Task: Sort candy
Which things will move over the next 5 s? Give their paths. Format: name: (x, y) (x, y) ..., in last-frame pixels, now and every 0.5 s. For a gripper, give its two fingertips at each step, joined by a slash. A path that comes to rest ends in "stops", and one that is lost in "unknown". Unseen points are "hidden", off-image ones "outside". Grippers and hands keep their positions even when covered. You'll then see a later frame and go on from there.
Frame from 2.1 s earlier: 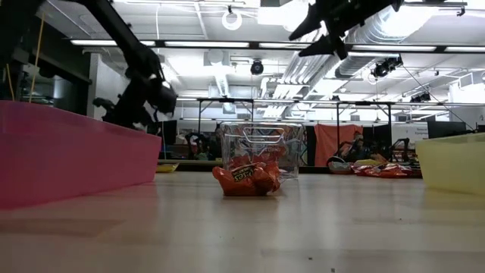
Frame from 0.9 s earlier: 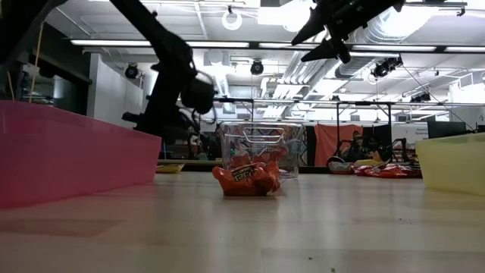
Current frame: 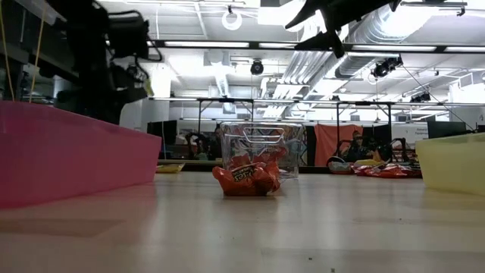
red-orange wrapped candy: hidden hidden hidden hidden (196, 90) (245, 93) (267, 113) (272, 143) (276, 168) stops
robot's left gripper: (111, 136)/(115, 137) (118, 155)/(132, 155) (108, 178)/(122, 179) (135, 154)/(135, 154) (189, 65)/(189, 65) (243, 85)/(243, 85) (243, 106)/(251, 102) (221, 26)/(227, 11) (202, 10)/outside stops
robot's right gripper: (286, 29)/(295, 47) (288, 32)/(297, 50) (290, 38)/(300, 56) (290, 39)/(300, 56) (288, 34)/(298, 51) outside/(297, 16) outside/(304, 5) outside/(305, 16) outside/(308, 23) (331, 98)/(348, 105) (353, 156)/(371, 154)

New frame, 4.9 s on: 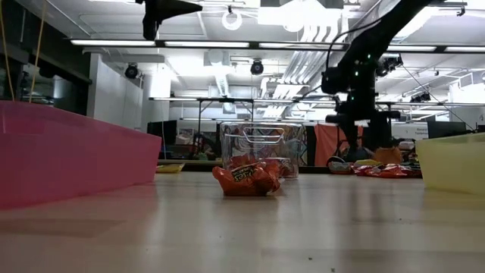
red-orange wrapped candy: (365, 171) (365, 171) (343, 125) hidden hidden (255, 58) (263, 118) (269, 158) stops
robot's right gripper: (353, 151)/(371, 149) (356, 172)/(372, 169) (346, 136)/(348, 136) (301, 22)/(302, 23) outside (261, 22)/(262, 22) (247, 79)/(255, 88) outside/(265, 9) outside outside outside

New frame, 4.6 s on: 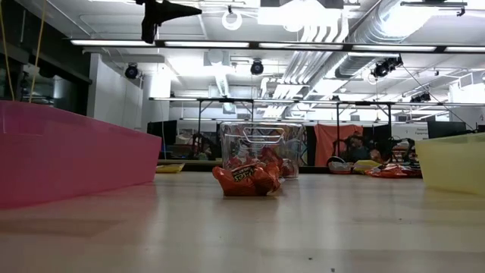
red-orange wrapped candy: hidden hidden hidden hidden hidden hidden hidden hidden (270, 61) (260, 131) (257, 162)
robot's left gripper: (202, 10)/outside (202, 10)/outside (203, 8)/outside (203, 8)/outside outside outside outside outside outside outside outside
robot's right gripper: outside outside outside outside outside outside outside outside (264, 64)/(264, 64) (256, 101)/(261, 104) (255, 49)/(265, 66)

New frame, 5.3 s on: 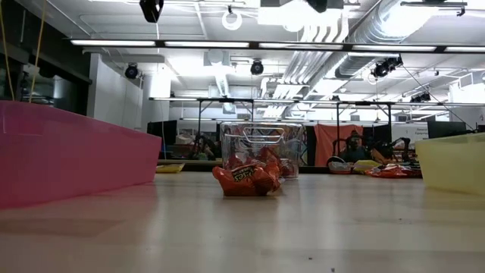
robot's left gripper: outside (73, 55)/(70, 43) outside outside outside outside outside outside outside outside outside

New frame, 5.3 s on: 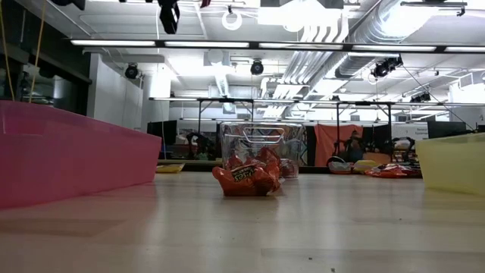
red-orange wrapped candy: (205, 2) (205, 1) (229, 15) (250, 55) (256, 125) (252, 161) stops
robot's left gripper: outside outside outside (250, 70)/(251, 70) (252, 94)/(259, 90) outside outside outside (176, 6)/outside stops
robot's right gripper: outside outside outside outside outside outside outside (297, 22)/(309, 45) (360, 116)/(378, 115) (378, 149)/(399, 144) (384, 171)/(405, 167)

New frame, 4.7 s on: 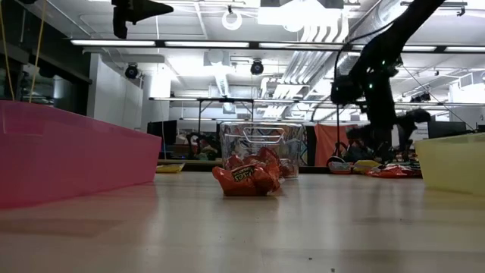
red-orange wrapped candy: (405, 172) (406, 172) (379, 141) (352, 111) hidden hidden (263, 36) (250, 109) (240, 157) stops
robot's left gripper: (174, 7)/outside (176, 4)/outside (174, 1)/outside outside outside outside outside outside (193, 4)/outside (193, 3)/outside outside
robot's right gripper: (379, 156)/(402, 152) (388, 171)/(404, 168) (389, 158)/(390, 158) (325, 64)/(325, 64) outside outside (265, 24)/(265, 24) (252, 87)/(256, 91) (252, 34)/(258, 58) (253, 20)/(268, 55) (238, 127)/(268, 140)

